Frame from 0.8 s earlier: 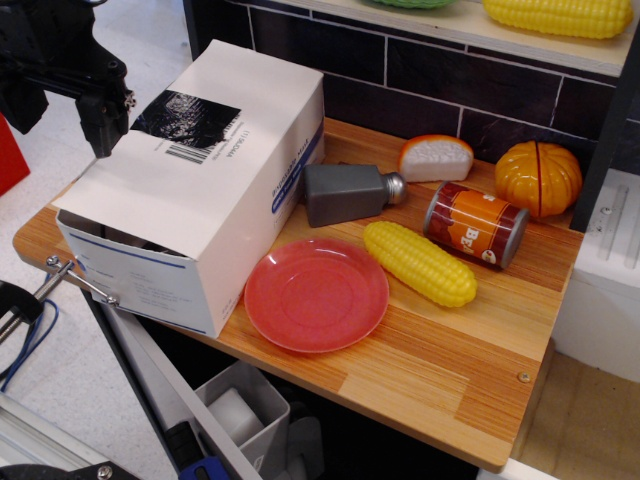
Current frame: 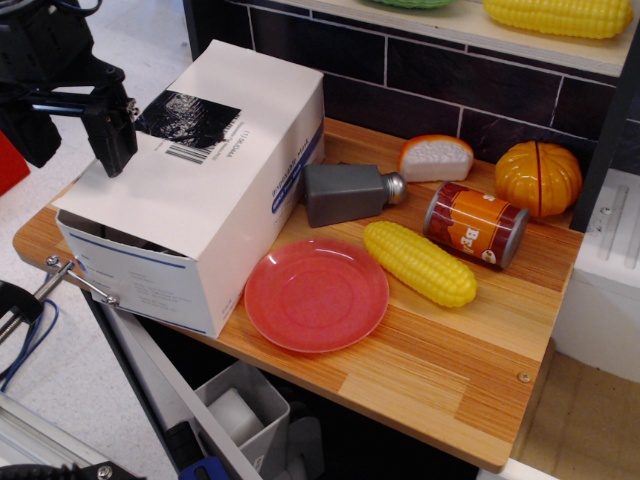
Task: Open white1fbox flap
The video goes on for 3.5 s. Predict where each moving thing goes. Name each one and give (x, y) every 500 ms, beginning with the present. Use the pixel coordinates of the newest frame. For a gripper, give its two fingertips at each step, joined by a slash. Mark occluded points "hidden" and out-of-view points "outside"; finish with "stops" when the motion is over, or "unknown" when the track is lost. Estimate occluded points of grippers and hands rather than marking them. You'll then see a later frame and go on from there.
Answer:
white cardboard box flap: (198, 148) (198, 147) (199, 145) (206, 131) (232, 108) (265, 127) (298, 145) (325, 160)
black robot gripper: (40, 166)/(115, 176) (59, 182)/(128, 185) (78, 177)/(146, 181) (99, 136)/(169, 148) (163, 83)/(245, 116) (223, 119)/(308, 154) (282, 156)/(371, 192) (330, 185)/(421, 222)

